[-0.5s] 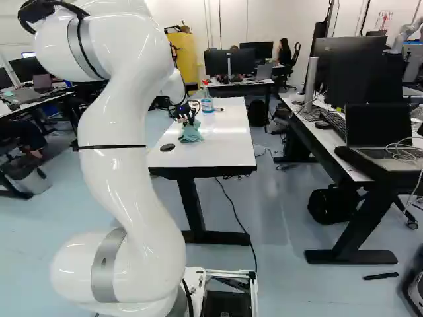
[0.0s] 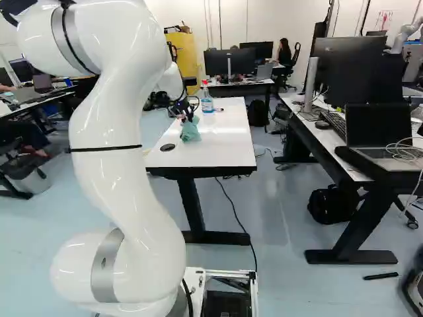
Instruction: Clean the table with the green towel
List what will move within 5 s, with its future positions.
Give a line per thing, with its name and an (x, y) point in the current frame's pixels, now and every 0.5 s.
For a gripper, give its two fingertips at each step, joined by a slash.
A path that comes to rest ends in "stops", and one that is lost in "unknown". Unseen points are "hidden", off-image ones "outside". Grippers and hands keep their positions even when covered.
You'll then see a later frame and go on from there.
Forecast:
green towel: (190, 130) (188, 134) (187, 138) (185, 140) (184, 140) (177, 141) (171, 141) (165, 143) (166, 148) stops
black robot gripper: (190, 123)/(192, 122) (187, 126)/(190, 125) (185, 129)/(188, 129) (184, 131)/(187, 131) (184, 132)/(186, 131) (177, 132)/(180, 131) (171, 133)/(173, 132) (162, 134)/(170, 132) (148, 134)/(177, 130) (149, 133)/(179, 129) (158, 130)/(187, 126)

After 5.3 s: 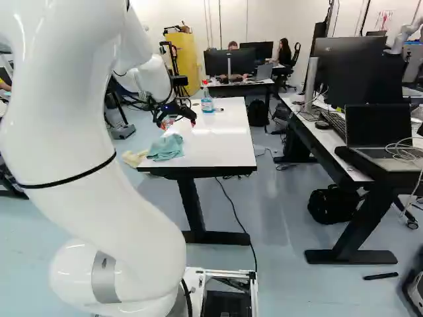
black robot gripper: (164, 129)/(193, 127) (174, 129)/(203, 127) (183, 130)/(212, 129) (191, 131)/(220, 131) (190, 132)/(220, 131) (188, 135)/(219, 134) (190, 137)/(218, 137) (191, 138)/(217, 140) (190, 141)/(215, 143) (185, 145)/(212, 147) (183, 148)/(211, 150)

